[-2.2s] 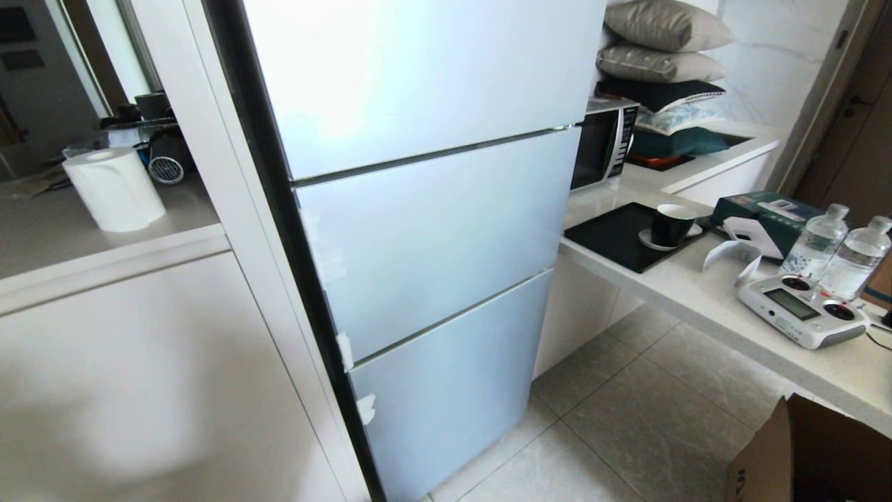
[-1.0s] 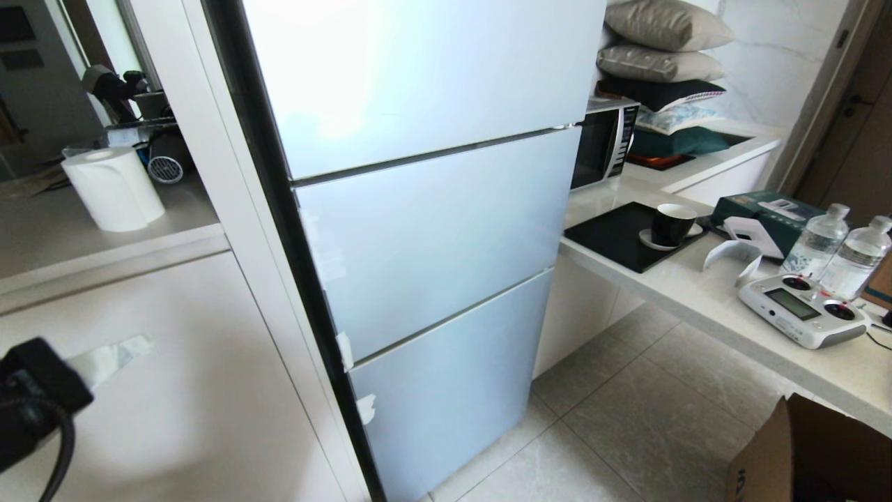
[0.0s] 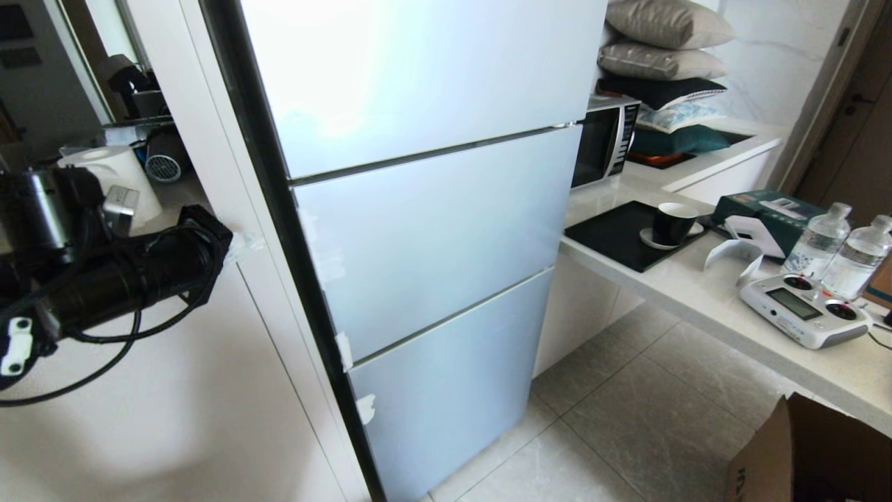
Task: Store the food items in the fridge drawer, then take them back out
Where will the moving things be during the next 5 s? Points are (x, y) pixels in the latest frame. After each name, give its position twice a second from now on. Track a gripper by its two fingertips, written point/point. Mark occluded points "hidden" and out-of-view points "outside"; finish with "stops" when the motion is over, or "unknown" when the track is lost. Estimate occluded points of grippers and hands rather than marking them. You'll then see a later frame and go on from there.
silver middle fridge door: (443, 245) (443, 245) (443, 245) (443, 245) (444, 247) (453, 256) (499, 272) (576, 292) (675, 290) (705, 264) (707, 265)
robot's left gripper: (255, 237)/(256, 235) (278, 228)/(280, 226) (289, 225)/(290, 223) (301, 225)/(302, 223) (316, 235)/(317, 233) (328, 262)/(329, 260) (349, 282)/(350, 280) (382, 336)/(383, 335) (238, 291)/(240, 290) outside outside

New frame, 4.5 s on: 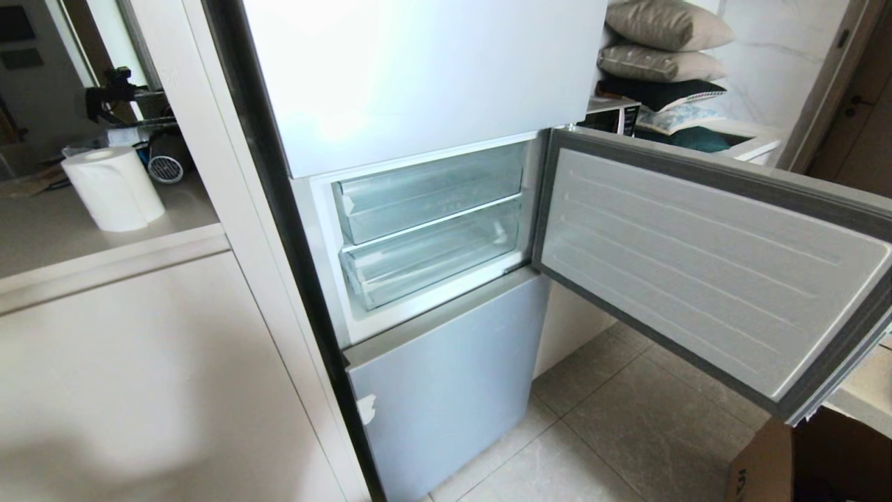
silver middle fridge door: (707, 262) (707, 265) (705, 269) (703, 274) (727, 282) (760, 291) (833, 301) (870, 328) stops
clear plastic fridge drawer: (435, 254) (435, 254) (435, 254) (435, 254) (462, 254) (502, 255) (626, 266) (704, 283) stops
robot's right gripper: outside outside outside outside outside outside outside outside outside (883, 364)/(885, 365) outside

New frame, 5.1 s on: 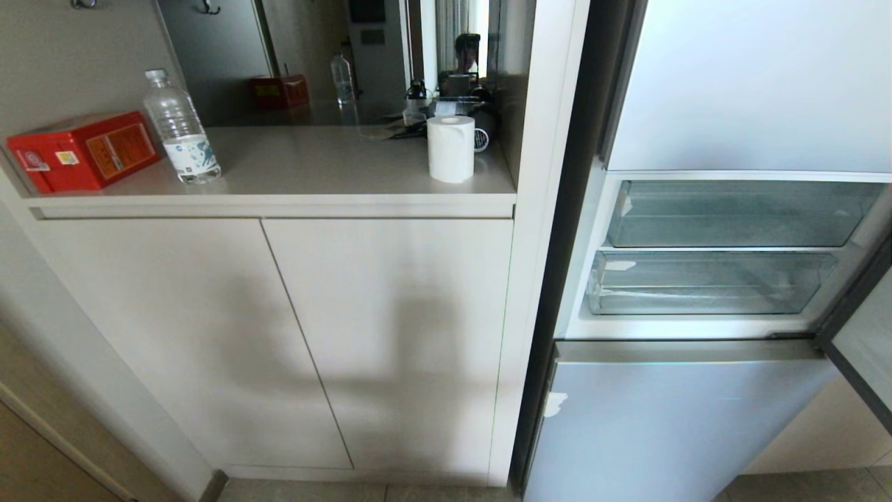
silver middle fridge door: (872, 328) (872, 328) (872, 328) (873, 325) (875, 322) (875, 321) (877, 315) (878, 312) (879, 307) stops
robot's right gripper: outside outside outside outside outside outside (713, 346)/(715, 346) (619, 327)/(620, 327) (625, 304)/(626, 304) (618, 295)/(619, 294) (624, 293)/(625, 293)

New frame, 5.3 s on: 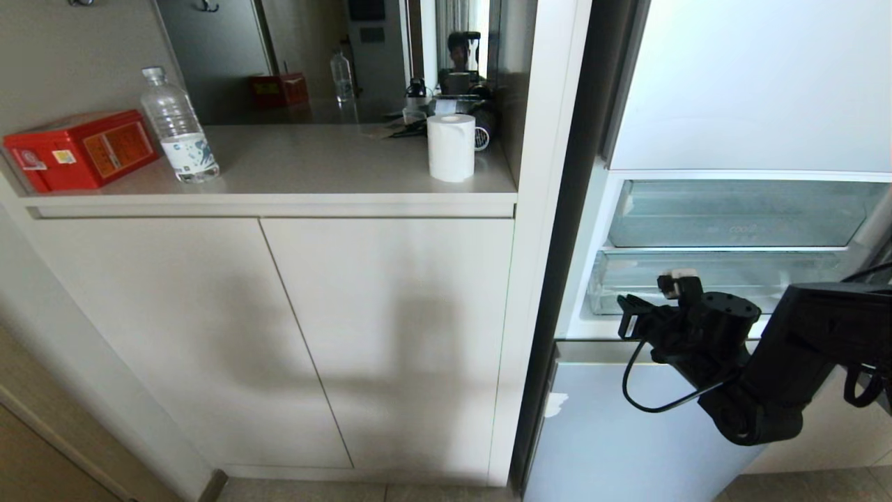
robot's right gripper: (620, 294)/(628, 294) (603, 292)/(636, 289) (594, 279)/(637, 276) (589, 281)/(634, 279) (591, 280)/(638, 278) (592, 278)/(640, 278) (594, 280)/(642, 280) (594, 280)/(642, 280) (594, 274)/(644, 274) (596, 267)/(646, 267) (593, 281)/(643, 281)

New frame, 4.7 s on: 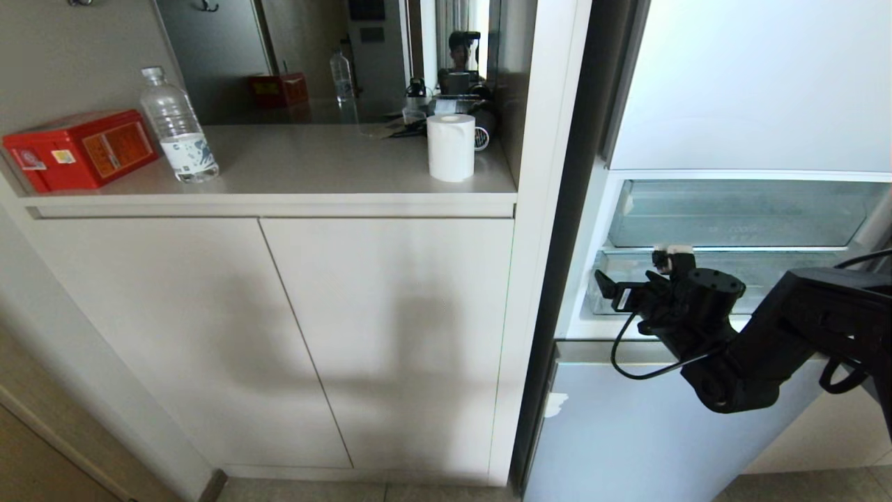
clear plastic fridge drawer: (709, 283) (709, 283) (709, 283) (709, 283) (709, 283) (709, 283) (714, 287) (730, 299) (743, 311) stops
robot's right gripper: (596, 270)/(646, 270) (592, 282)/(641, 282) (588, 277)/(637, 277) (588, 273)/(637, 273) (590, 275)/(615, 274) (596, 274)/(597, 274) (599, 283)/(601, 283) (616, 311)/(617, 311) (633, 342)/(663, 342) (689, 323)/(749, 328) (689, 282)/(756, 283)

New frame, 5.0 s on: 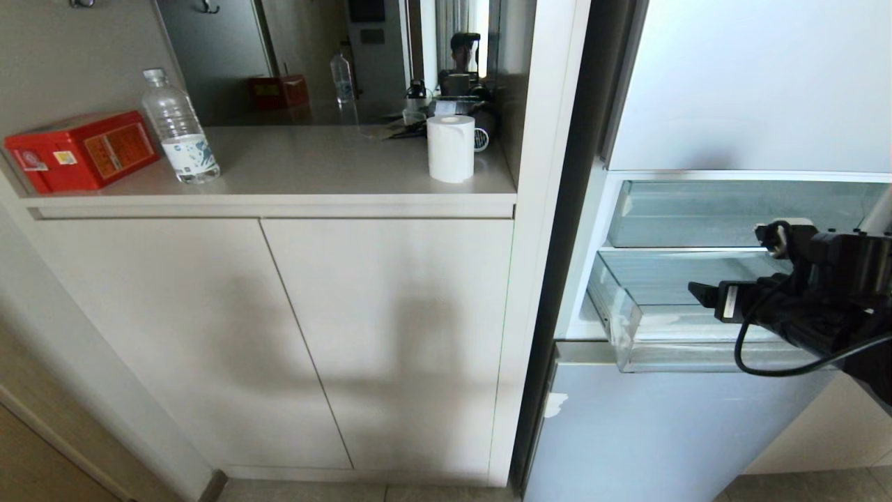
clear plastic fridge drawer: (743, 311) (749, 319) (754, 328) (759, 334) (760, 335) (763, 340) (767, 347) stops
robot's right gripper: (689, 282)/(756, 283) (666, 286)/(728, 283) (671, 306)/(734, 305) (694, 320)/(763, 320) (712, 308)/(782, 313) (739, 325)/(811, 334) (760, 332)/(837, 343) (752, 314)/(823, 326) (789, 302)/(872, 316) (845, 354)/outside (868, 489)/outside

